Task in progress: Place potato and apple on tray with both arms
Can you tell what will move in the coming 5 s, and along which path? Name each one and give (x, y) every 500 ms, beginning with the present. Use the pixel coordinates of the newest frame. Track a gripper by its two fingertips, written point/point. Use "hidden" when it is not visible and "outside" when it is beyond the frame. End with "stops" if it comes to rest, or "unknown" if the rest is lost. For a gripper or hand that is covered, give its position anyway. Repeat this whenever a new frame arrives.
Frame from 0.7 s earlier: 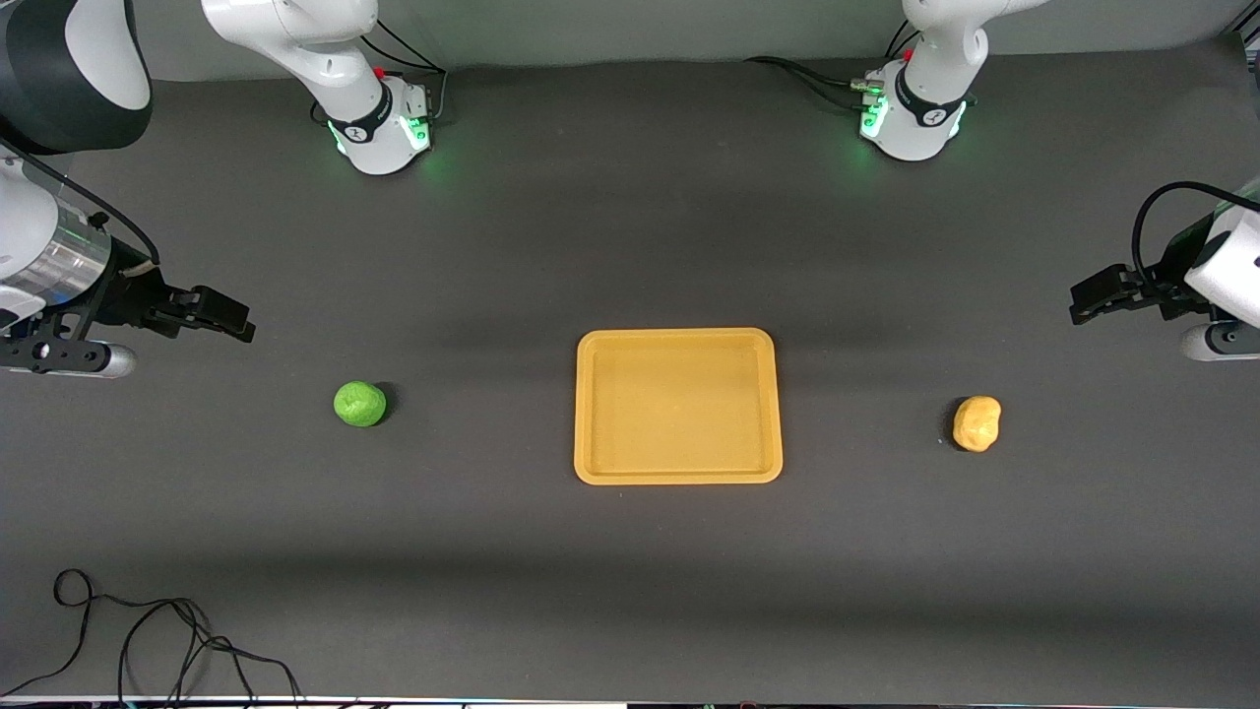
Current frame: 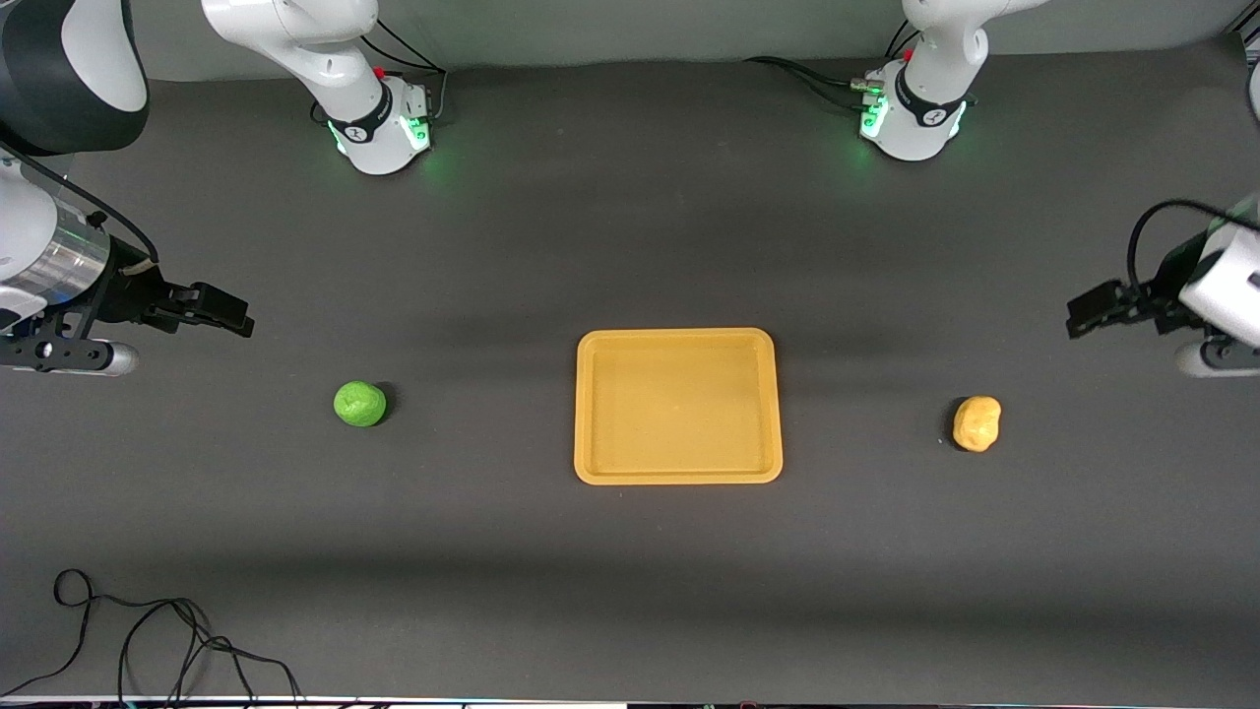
green apple: (358, 404) (358, 404) (358, 404) (358, 404) (358, 404) (350, 405) (361, 401) (466, 389) (556, 395) (610, 404) (655, 411)
yellow potato: (976, 423) (976, 423) (976, 423) (976, 423) (964, 419) (865, 373) hidden hidden (742, 394) stops
robot's left gripper: (1073, 333)/(1154, 329) (1011, 412)/(1077, 413) (960, 418)/(1016, 422) (958, 425)/(1006, 429) (951, 425)/(987, 425) (846, 381)/(885, 376) (731, 383)/(765, 374) (731, 396)/(763, 388) (728, 405)/(779, 391) (864, 408)/(929, 403) (1041, 345)/(1119, 347)
robot's right gripper: (180, 326)/(248, 330) (186, 335)/(256, 338) (260, 393)/(320, 394) (318, 404)/(370, 404) (327, 403)/(376, 403) (333, 407)/(374, 407) (326, 397)/(374, 397) (449, 381)/(496, 388) (545, 382)/(589, 397) (607, 412)/(644, 431) (641, 403)/(677, 421)

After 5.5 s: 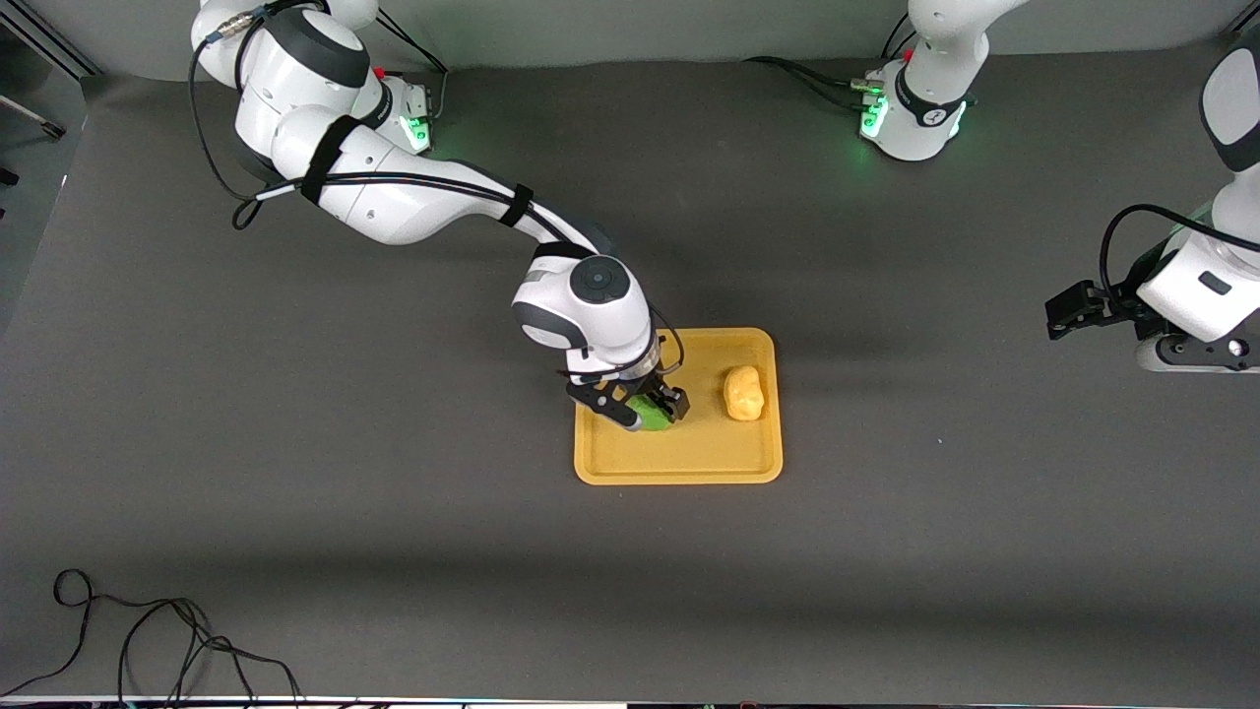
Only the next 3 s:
robot's left gripper: (1055, 332)/(1135, 333) (1059, 333)/(1140, 333) (1092, 328)/(1175, 325) (1098, 329)/(1182, 324) (1095, 326)/(1180, 322) (1083, 324)/(1166, 321) (1081, 321)/(1164, 318)
robot's right gripper: (636, 399)/(673, 418) (629, 386)/(673, 410) (533, 399)/(588, 415) (406, 393)/(470, 404) (236, 365)/(306, 381) (159, 325)/(225, 346) (153, 325)/(216, 345)

